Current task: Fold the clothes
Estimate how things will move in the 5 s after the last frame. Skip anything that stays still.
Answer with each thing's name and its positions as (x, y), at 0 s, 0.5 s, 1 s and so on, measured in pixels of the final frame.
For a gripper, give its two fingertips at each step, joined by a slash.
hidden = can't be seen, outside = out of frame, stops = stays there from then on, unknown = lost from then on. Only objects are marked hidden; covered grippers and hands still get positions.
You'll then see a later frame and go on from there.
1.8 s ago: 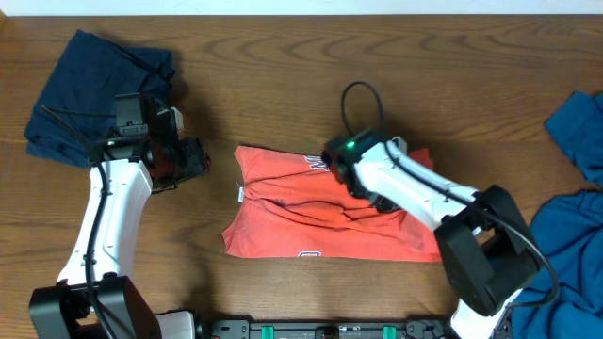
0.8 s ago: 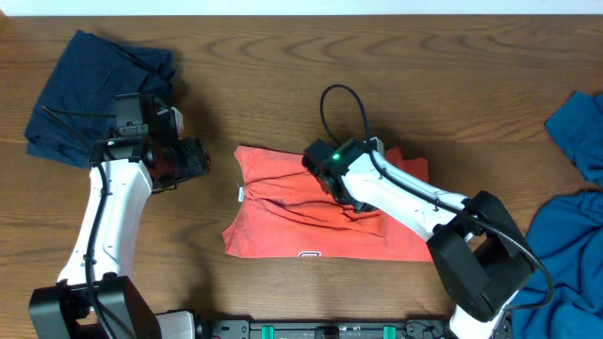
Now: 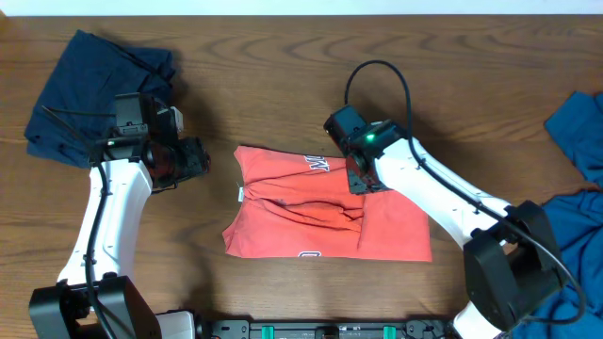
red t-shirt with white lettering: (328, 206) (328, 206) (328, 206) (332, 206) (341, 205) (345, 205) (345, 205) (346, 205) (346, 207) stops
robot's left gripper: (186, 167)/(209, 159) (186, 167)/(209, 159) (221, 163)/(239, 159) (258, 168)/(279, 170) (240, 172)/(265, 173) (219, 175)/(249, 171) (244, 202)/(272, 197) (273, 204)/(293, 200) (285, 204)/(286, 204) (263, 206)/(289, 195) (266, 200)/(287, 185)
robot's right gripper: (367, 182)/(385, 180) (350, 197)/(364, 192) (396, 182)/(397, 182) (410, 199)/(410, 199) (408, 180)/(414, 182) (375, 203)/(376, 203) (373, 202)/(374, 202) (373, 201)/(374, 202) (374, 202)/(374, 202) (381, 193)/(391, 195) (385, 202)/(393, 204)

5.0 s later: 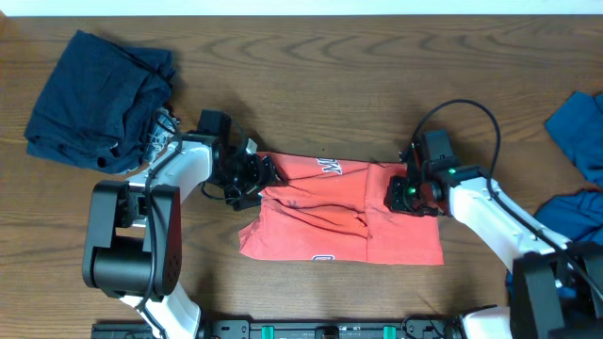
red t-shirt with white lettering: (344, 210) (347, 211) (343, 215) (320, 213) (304, 212) (299, 212) (299, 212) (316, 208) (327, 205) stops
robot's left gripper: (266, 200)/(287, 185) (285, 204)/(295, 199) (286, 205)/(287, 205) (251, 194)/(252, 194) (233, 191)/(242, 189) (186, 196)/(221, 184) (187, 201)/(224, 188) (190, 194)/(227, 181) (240, 179)/(248, 177) (241, 197)/(253, 195) (228, 194)/(263, 187)
robot's right gripper: (385, 202)/(393, 204) (385, 202)/(392, 203) (387, 203)/(392, 204) (411, 184)/(418, 186) (421, 180)/(428, 183) (412, 181)/(418, 182) (376, 199)/(389, 199) (401, 193)/(401, 193) (407, 186)/(424, 189) (404, 191)/(413, 192) (397, 199)/(404, 200)

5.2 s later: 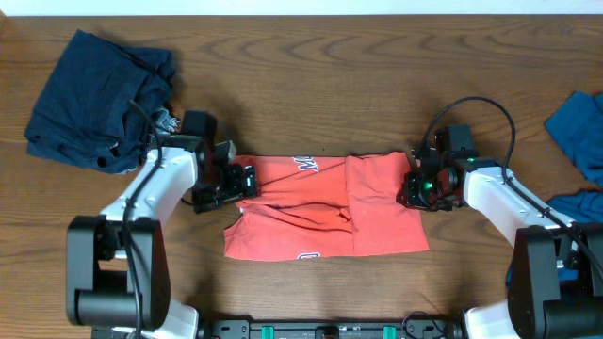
red t-shirt with white lettering: (327, 206) (327, 206) (330, 207) (324, 207) (313, 207) (321, 207) (309, 207) (299, 206) (303, 207) (323, 211) (314, 207)
robot's left gripper: (223, 206)/(259, 195) (245, 212)/(272, 199) (266, 216)/(273, 212) (259, 222)/(260, 222) (263, 183)/(264, 183) (291, 189)/(293, 189) (219, 183)/(247, 180) (187, 185)/(224, 176) (215, 199)/(248, 195) (263, 214)/(266, 213) (249, 202)/(250, 202)
robot's right gripper: (397, 199)/(404, 200) (398, 199)/(404, 200) (398, 199)/(405, 200) (403, 204)/(409, 205) (431, 183)/(440, 185) (436, 183)/(444, 185) (436, 183)/(444, 186) (427, 184)/(437, 186) (420, 184)/(431, 186) stops

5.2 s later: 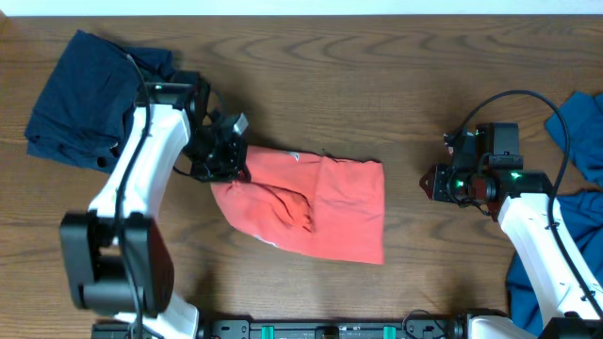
red t-shirt with white lettering: (305, 203) (318, 207) (330, 209) (334, 210) stops
robot's left gripper: (248, 180)/(249, 180) (286, 185)/(287, 185) (332, 191)/(333, 191) (340, 189)/(341, 189) (356, 200)/(359, 200) (345, 212)/(376, 217) (293, 168)/(333, 177) (268, 154)/(308, 159) stops
robot's right gripper: (421, 181)/(430, 183) (421, 181)/(430, 183) (421, 181)/(430, 183) (382, 185)/(384, 185) (375, 190)/(376, 190) (369, 191)/(379, 191) (373, 169)/(391, 166) (346, 188)/(366, 179) (385, 173)/(386, 173) (383, 172)/(409, 169) (354, 183)/(372, 182)

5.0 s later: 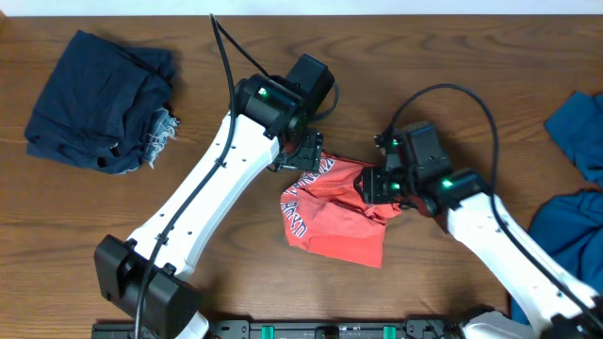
red t-shirt with white lettering: (339, 210) (343, 208) (340, 209) (339, 209) (340, 209) (340, 209) (341, 209) (344, 208) (352, 210) (361, 214) (366, 216)
robot's left gripper: (266, 153)/(306, 159) (265, 153)/(306, 159) (258, 153)/(299, 159) (240, 149)/(281, 152) (240, 149)/(281, 152) stops
robot's right gripper: (354, 183)/(372, 182) (392, 163)/(410, 165) (367, 185)/(389, 179) (349, 220)/(349, 220) (385, 238)/(412, 234) (347, 212)/(368, 204) (353, 232)/(353, 232) (386, 248)/(415, 244) (362, 220)/(386, 218) (404, 243)/(404, 243) (405, 197)/(424, 201)

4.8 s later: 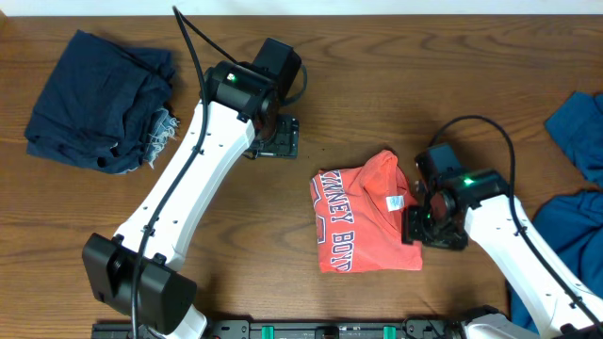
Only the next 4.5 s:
red t-shirt with white lettering: (367, 216) (366, 216) (366, 216) (366, 216) (366, 216) (366, 215) (367, 213) (367, 213) (373, 213) (380, 213)
robot's left gripper: (243, 144)/(284, 147) (250, 159)/(290, 162) (252, 162)/(291, 164) (253, 161)/(292, 163) (253, 159)/(293, 161) (253, 159)/(293, 162) (254, 158)/(293, 161) (253, 157)/(295, 160) (254, 161)/(295, 164) (275, 166)/(315, 166)
robot's right gripper: (403, 236)/(432, 241) (393, 156)/(413, 159) (389, 149)/(389, 149) (404, 142)/(417, 145) (364, 185)/(373, 185) (364, 177)/(364, 177) (402, 172)/(415, 173) (373, 221)/(390, 217) (390, 225)/(390, 225) (405, 214)/(417, 216)

